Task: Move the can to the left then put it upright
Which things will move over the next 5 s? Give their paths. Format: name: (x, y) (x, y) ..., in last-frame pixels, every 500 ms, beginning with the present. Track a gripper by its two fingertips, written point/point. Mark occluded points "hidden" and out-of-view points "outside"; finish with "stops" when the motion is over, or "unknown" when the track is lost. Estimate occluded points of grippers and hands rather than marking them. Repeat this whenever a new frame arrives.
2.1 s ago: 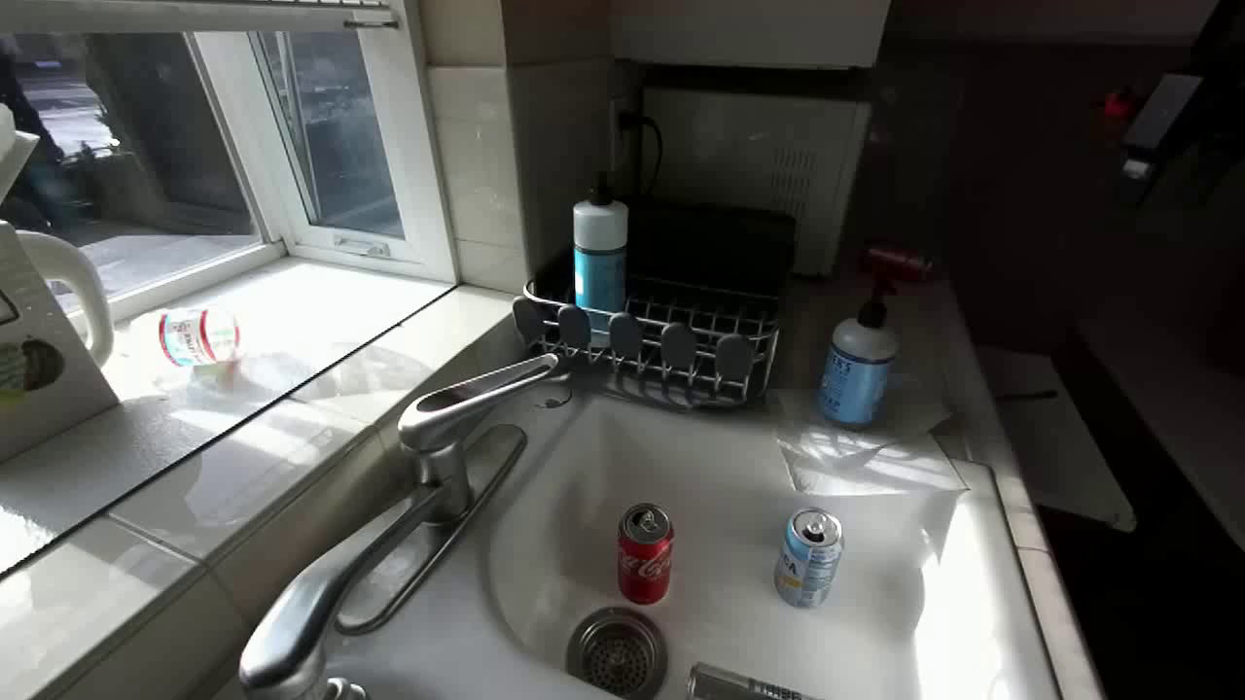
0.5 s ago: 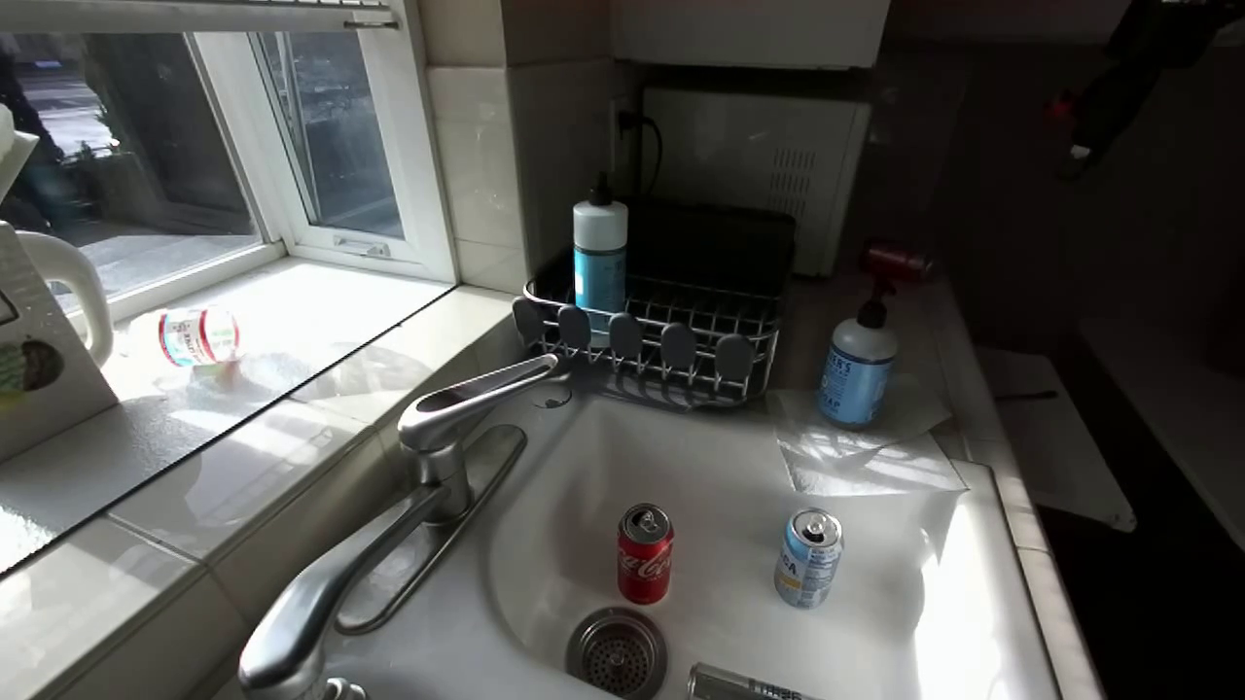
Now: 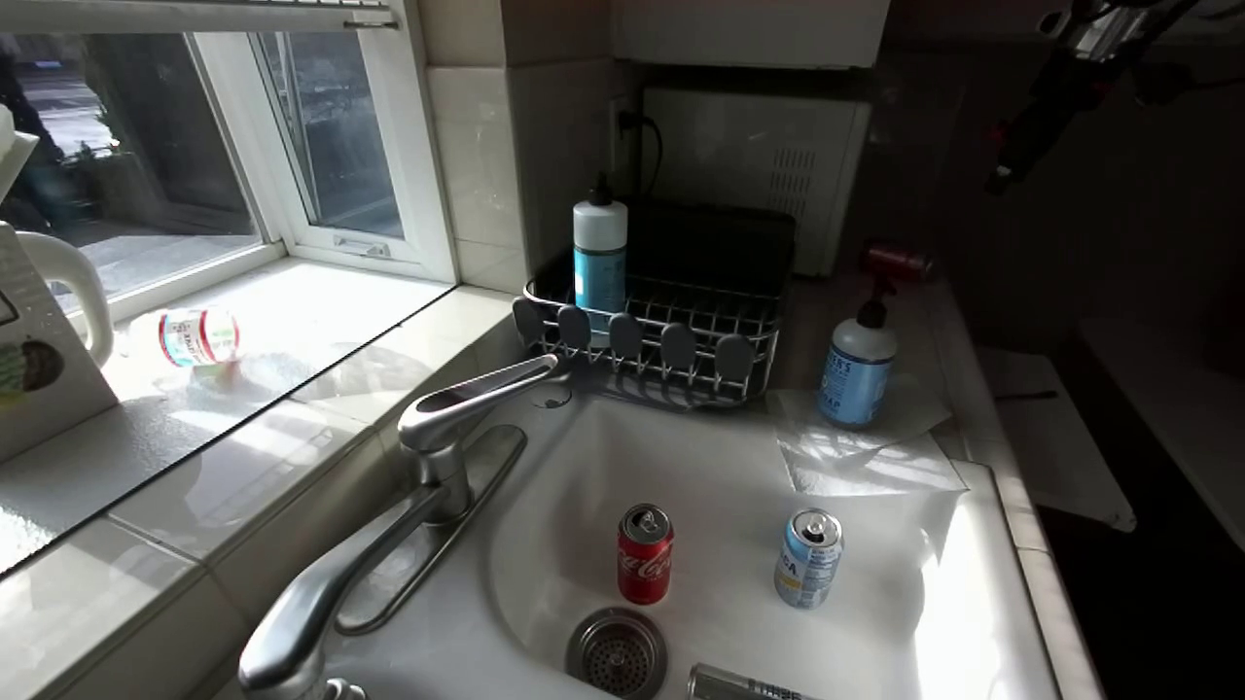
black robot gripper: (996, 134)/(992, 191) (976, 148)/(970, 190) (971, 150)/(963, 189) (953, 181)/(943, 220) (936, 199)/(928, 246) (925, 213)/(919, 260) (916, 222)/(910, 266) (912, 226)/(910, 268) (913, 226)/(912, 268) (919, 226)/(921, 268) (929, 229)/(930, 268)

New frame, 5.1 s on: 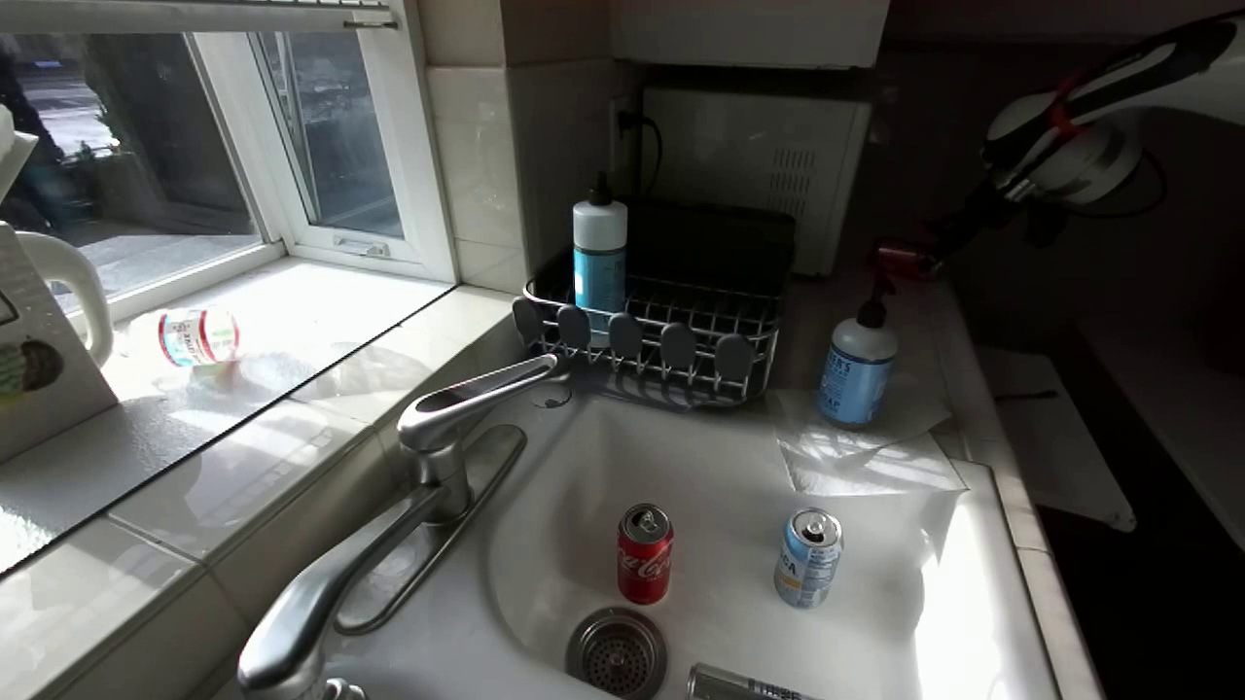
red Coca-Cola can: (906, 262) (908, 265) (926, 265) (933, 272) (929, 287) (928, 301) (926, 315) (928, 326) (930, 337) stops
black robot gripper: (930, 229)/(932, 268) (930, 234)/(935, 270) (936, 236)/(955, 271) (923, 245)/(959, 282) (906, 258)/(953, 296) (897, 267)/(953, 305) (888, 277)/(953, 314) (886, 278)/(959, 316) stops

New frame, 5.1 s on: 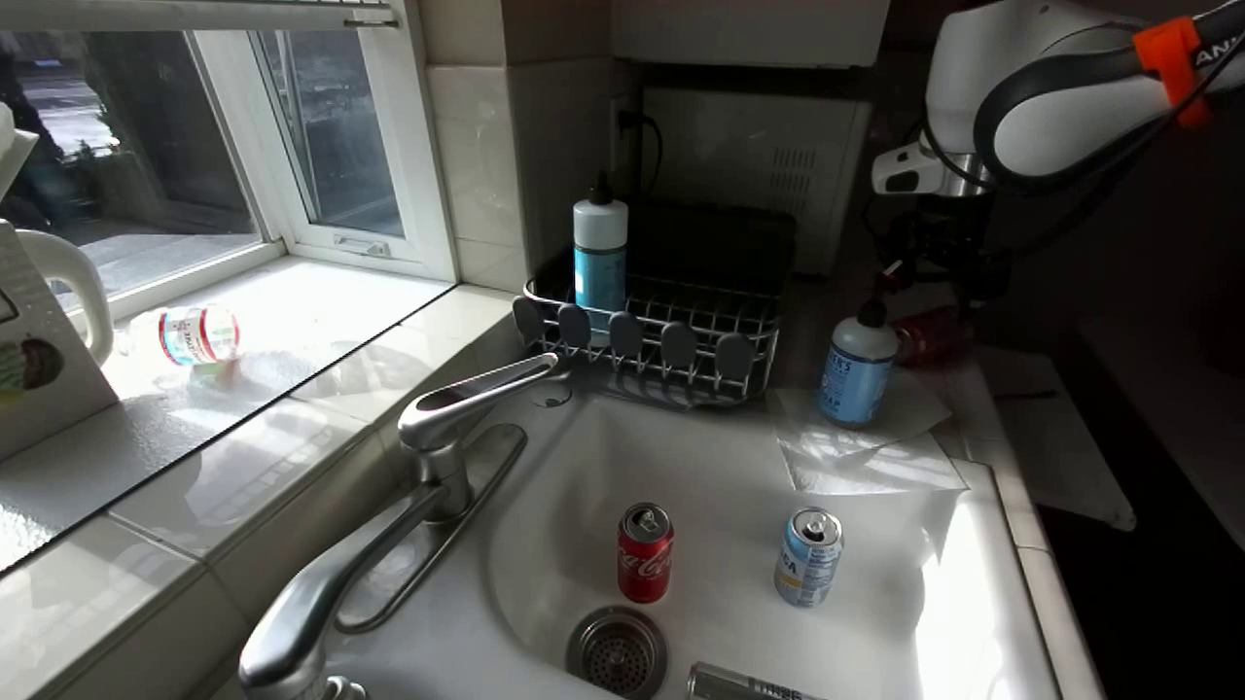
black robot gripper: (881, 284)/(965, 325) (885, 293)/(964, 330) (888, 303)/(963, 335) (889, 308)/(962, 338) (889, 317)/(956, 343) (889, 324)/(949, 347) stops

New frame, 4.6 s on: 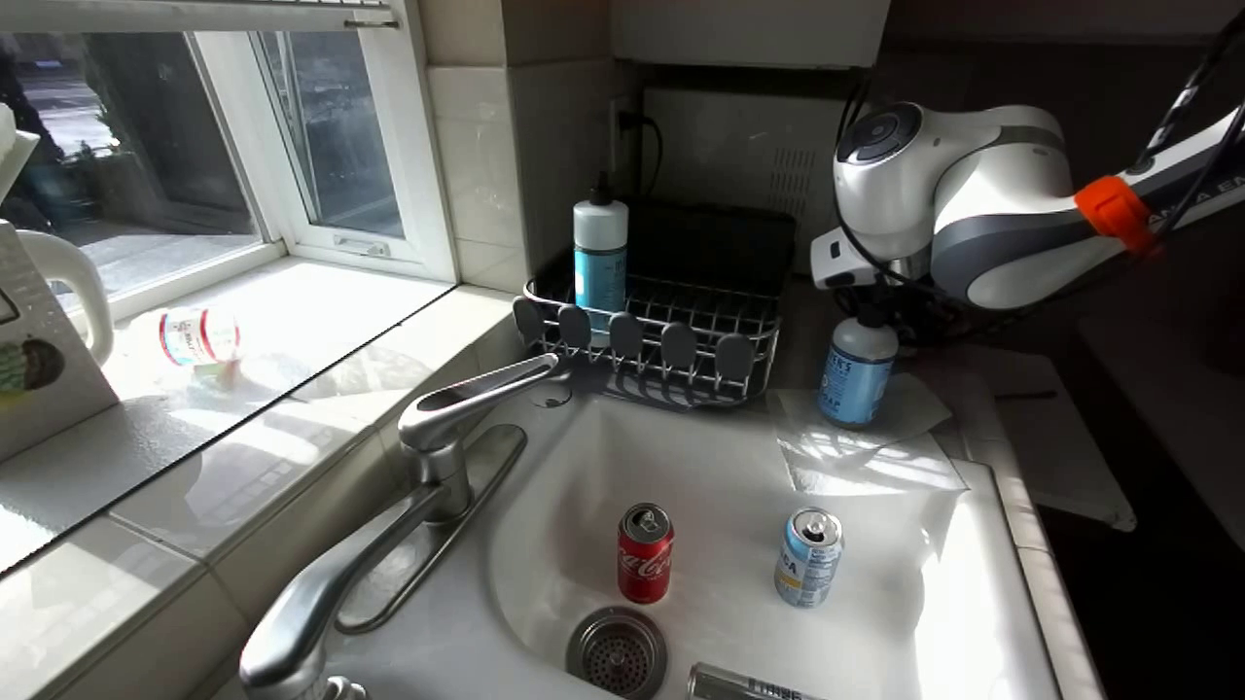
red Coca-Cola can: (912, 336) (916, 332) (920, 329) (918, 330) (915, 332) (914, 332) (914, 331) (917, 304) (921, 277) (913, 258) (916, 264)
black robot gripper: (883, 327)/(940, 348) (886, 319)/(941, 341) (889, 311)/(941, 334) (888, 321)/(941, 341) (886, 331)/(939, 348) (885, 336)/(937, 350) (887, 332)/(934, 346) (887, 299)/(937, 314) (889, 269)/(939, 290) (887, 234)/(923, 261) (897, 224)/(928, 262)

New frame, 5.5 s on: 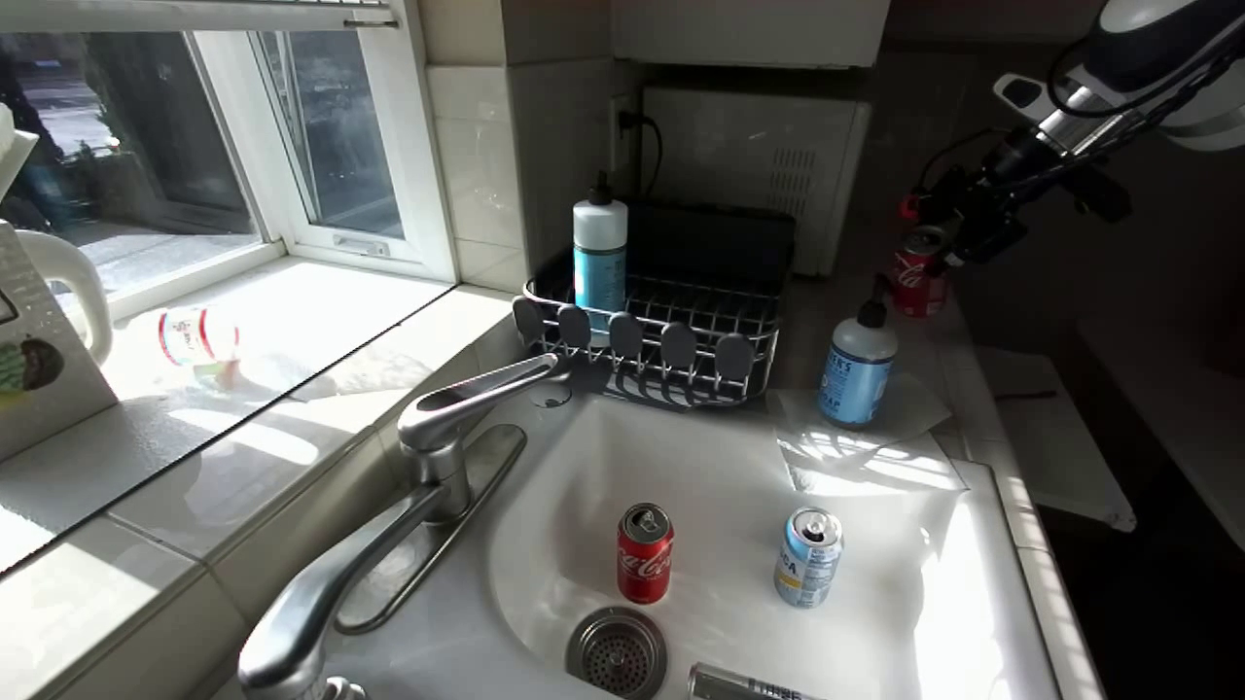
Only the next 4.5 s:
red Coca-Cola can: (920, 272) (914, 277) (914, 297) (914, 309) stops
black robot gripper: (908, 216)/(936, 266) (910, 210)/(940, 266) (910, 229)/(941, 284) (908, 241)/(939, 297) (910, 240)/(939, 296) (912, 245)/(941, 301) (914, 242)/(947, 307) (916, 227)/(956, 293) (959, 219)/(1003, 276) (1047, 182)/(1098, 238)

